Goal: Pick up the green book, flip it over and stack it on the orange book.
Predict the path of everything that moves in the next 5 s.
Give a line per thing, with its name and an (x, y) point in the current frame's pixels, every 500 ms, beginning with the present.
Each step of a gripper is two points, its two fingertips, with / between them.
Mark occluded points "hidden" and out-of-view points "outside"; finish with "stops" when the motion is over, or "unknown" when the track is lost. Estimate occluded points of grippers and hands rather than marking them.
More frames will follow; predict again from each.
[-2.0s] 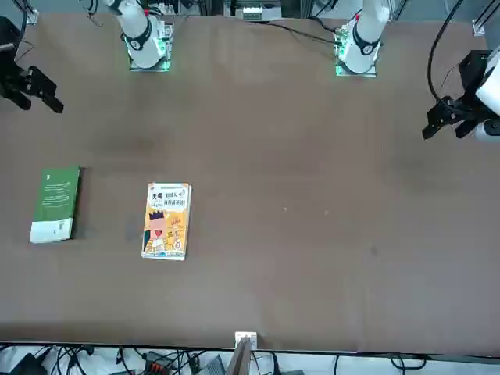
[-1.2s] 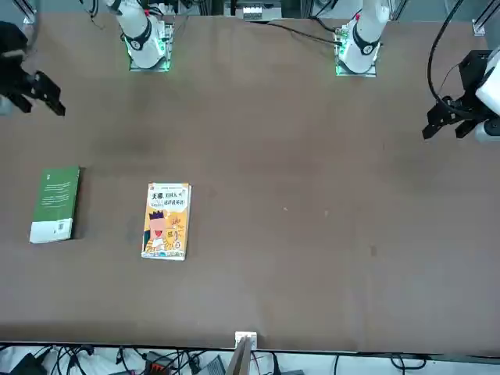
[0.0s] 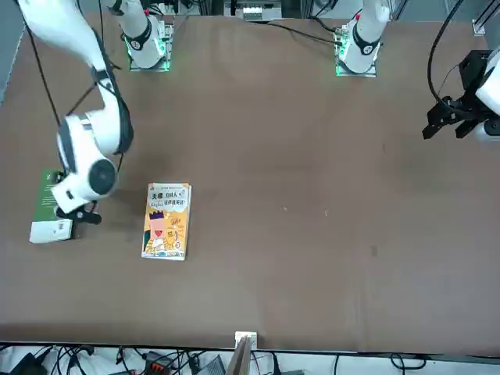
green book: (55, 205) (55, 205) (55, 205) (55, 205) (55, 205) (55, 205) (55, 205) (53, 205) (24, 190) hidden (45, 195)
left gripper: (70, 195)/(53, 188) (74, 200)/(62, 194) (73, 202)/(61, 197) (71, 202)/(60, 197) (69, 202)/(59, 197) (69, 202)/(59, 197) (68, 202)/(59, 198) (62, 202)/(59, 199) (30, 188)/(26, 186) (2, 175)/(0, 173) (48, 190)/(43, 190)

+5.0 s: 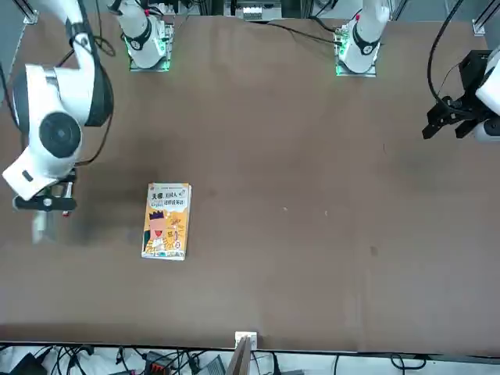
green book: (45, 195) (110, 190) (155, 181) (187, 187) (195, 199) (195, 209) (190, 209) (184, 212) (179, 212) (172, 213) (166, 213)
left gripper: (48, 190)/(43, 190) (112, 178)/(109, 180) (156, 174)/(152, 177) (185, 182)/(181, 185) (191, 196)/(187, 199) (190, 209)/(186, 211) (185, 208)/(182, 210) (179, 208)/(175, 211) (172, 208)/(169, 211) (164, 208)/(162, 211) (156, 208)/(155, 210)

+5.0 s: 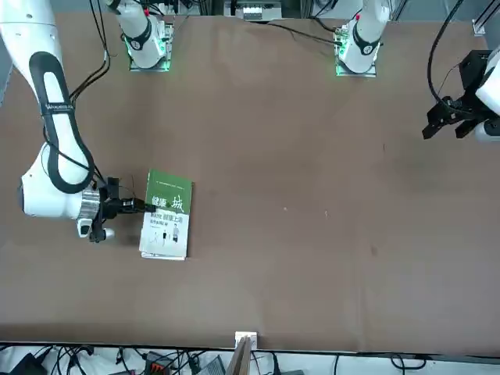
left gripper: (156, 208)/(155, 210) (159, 207)/(157, 209) (157, 207)/(155, 209) (156, 207)/(155, 209) (157, 206)/(155, 210) (151, 207)/(150, 213) (136, 212)/(131, 218) (108, 208)/(87, 218) (84, 188)/(54, 198) (65, 152)/(30, 157) (73, 137)/(38, 141)

